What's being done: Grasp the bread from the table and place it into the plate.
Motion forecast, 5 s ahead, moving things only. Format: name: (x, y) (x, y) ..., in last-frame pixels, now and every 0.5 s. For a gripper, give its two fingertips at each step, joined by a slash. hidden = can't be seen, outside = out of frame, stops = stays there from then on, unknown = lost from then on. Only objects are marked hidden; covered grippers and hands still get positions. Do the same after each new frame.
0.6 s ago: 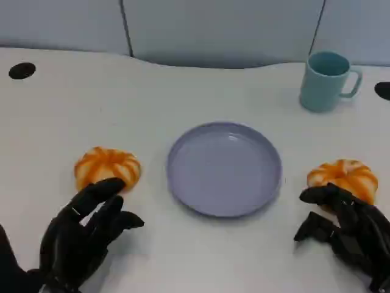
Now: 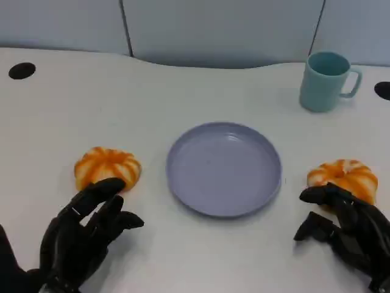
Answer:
round orange-striped bread: (108, 173) (108, 173) (108, 173) (108, 173) (108, 173) (108, 173) (108, 173) (109, 172) (111, 171) (115, 172) (116, 169)
left gripper: (143, 223)/(124, 183) (143, 223)/(124, 183) (143, 223)/(125, 183) (141, 219)/(124, 172) (133, 202)/(131, 130) (123, 190)/(144, 118) (111, 185)/(132, 141) (109, 184)/(127, 153) (112, 185)/(129, 153) (116, 188)/(133, 157) (124, 187)/(131, 157)
right gripper: (296, 239)/(300, 197) (296, 239)/(300, 197) (296, 239)/(300, 197) (294, 239)/(299, 196) (290, 239)/(294, 196) (287, 239)/(292, 196) (287, 239)/(292, 197) (289, 242)/(294, 199) (290, 246)/(295, 203) stops

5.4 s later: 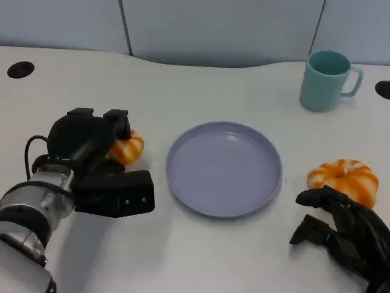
round orange-striped bread: (113, 145) (182, 116) (216, 146) (220, 164) (224, 181) stops
left gripper: (122, 168)/(127, 136) (185, 142)/(193, 107) (215, 172)/(230, 140) (211, 176)/(239, 143) (207, 180)/(247, 145) (198, 173)/(244, 129) (190, 168)/(199, 110) (182, 174)/(163, 132) (158, 215)/(137, 172) (147, 227)/(124, 188) (146, 228)/(122, 191)

